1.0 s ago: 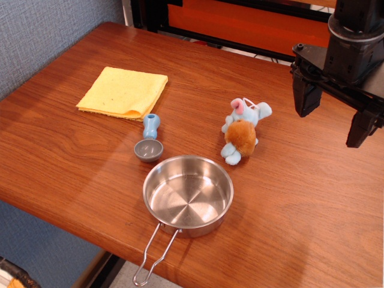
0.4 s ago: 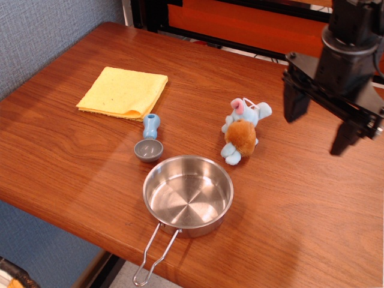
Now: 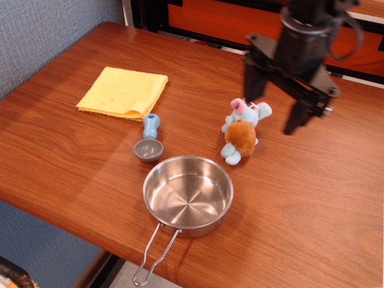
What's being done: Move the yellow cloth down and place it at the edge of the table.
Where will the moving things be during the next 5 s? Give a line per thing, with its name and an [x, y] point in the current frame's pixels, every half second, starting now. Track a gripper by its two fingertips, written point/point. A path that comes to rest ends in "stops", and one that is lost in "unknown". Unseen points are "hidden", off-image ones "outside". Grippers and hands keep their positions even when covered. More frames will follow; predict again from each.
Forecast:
yellow folded cloth: [124, 94] [124, 94] [124, 94] [124, 94] [124, 93] [123, 93] [113, 104] [93, 132] [67, 156] [63, 158] [68, 154]
black robot gripper: [250, 101]/[289, 133] [176, 74]/[211, 95] [130, 69]/[164, 83] [108, 79]/[143, 88] [97, 90]/[129, 99] [97, 89]/[124, 101] [86, 101]/[114, 114] [64, 129]/[94, 143] [36, 154]/[70, 168] [33, 144]/[67, 160] [42, 98]/[79, 116]

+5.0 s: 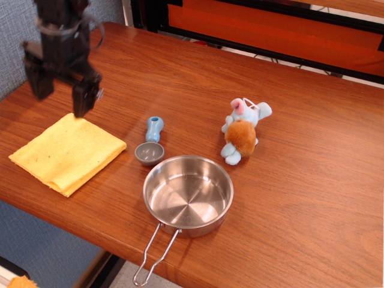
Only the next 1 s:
black robot gripper: [42, 98]/[79, 116] [103, 75]/[142, 96] [199, 66]/[242, 85]

